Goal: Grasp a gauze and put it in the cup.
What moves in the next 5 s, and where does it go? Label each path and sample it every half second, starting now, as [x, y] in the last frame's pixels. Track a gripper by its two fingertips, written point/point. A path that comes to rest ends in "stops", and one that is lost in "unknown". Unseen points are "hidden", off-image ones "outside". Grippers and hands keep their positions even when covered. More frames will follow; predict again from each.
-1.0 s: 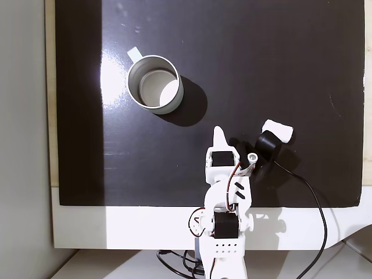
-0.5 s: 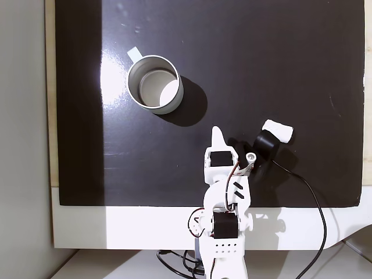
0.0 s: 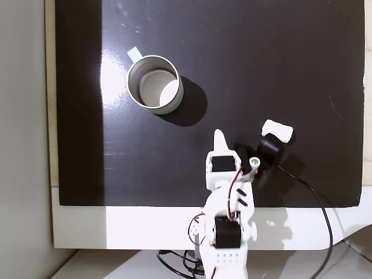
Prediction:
white gauze roll: [277, 131] [277, 131] [277, 131] [277, 131] [277, 131] [277, 131] [277, 130] [278, 132] [274, 133] [270, 133] hidden
gripper: [221, 131]/[221, 131] [237, 148]/[237, 148] [273, 150]/[273, 150] [276, 149]/[281, 132] [290, 143]/[296, 123] [286, 139]/[291, 120] [280, 141]/[283, 124] [273, 136]/[275, 125] [276, 137]/[277, 133] [266, 135]/[267, 130] [237, 116]/[237, 111]

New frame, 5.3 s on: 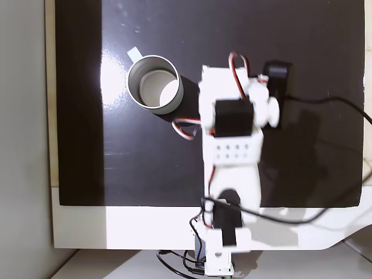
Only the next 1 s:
gripper: [214, 88]/[215, 83] [168, 75]/[167, 70] [148, 82]/[146, 77]

